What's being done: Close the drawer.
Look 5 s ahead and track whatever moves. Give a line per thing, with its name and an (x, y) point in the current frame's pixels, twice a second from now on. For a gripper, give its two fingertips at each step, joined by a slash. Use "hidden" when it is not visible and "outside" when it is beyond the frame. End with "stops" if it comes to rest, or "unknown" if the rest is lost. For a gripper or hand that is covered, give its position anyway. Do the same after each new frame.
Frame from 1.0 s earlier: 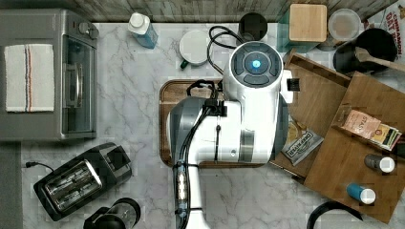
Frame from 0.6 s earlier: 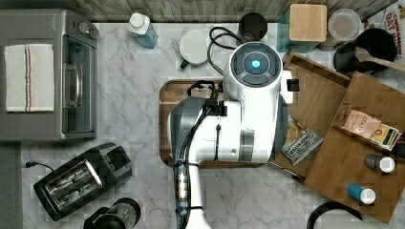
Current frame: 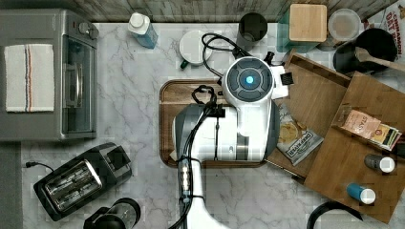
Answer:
wooden drawer: (300, 117) (300, 117) (300, 117) (300, 117) (300, 117) (301, 118) (308, 120) (317, 125) (342, 136) (353, 142) (354, 142)
grey potato chip bag: (290, 134) (290, 134) (290, 134) (290, 134) (290, 134) (292, 135) (297, 137) (302, 139) hidden hidden hidden
gripper: (245, 96)/(239, 92) (239, 102)/(234, 99) (237, 99)/(232, 97) (238, 92)/(234, 89) (241, 72)/(236, 70) (248, 90)/(244, 88) (253, 94)/(248, 92) (266, 96)/(261, 95) (298, 108)/(293, 107) (313, 114)/(308, 112) (313, 114)/(308, 112)

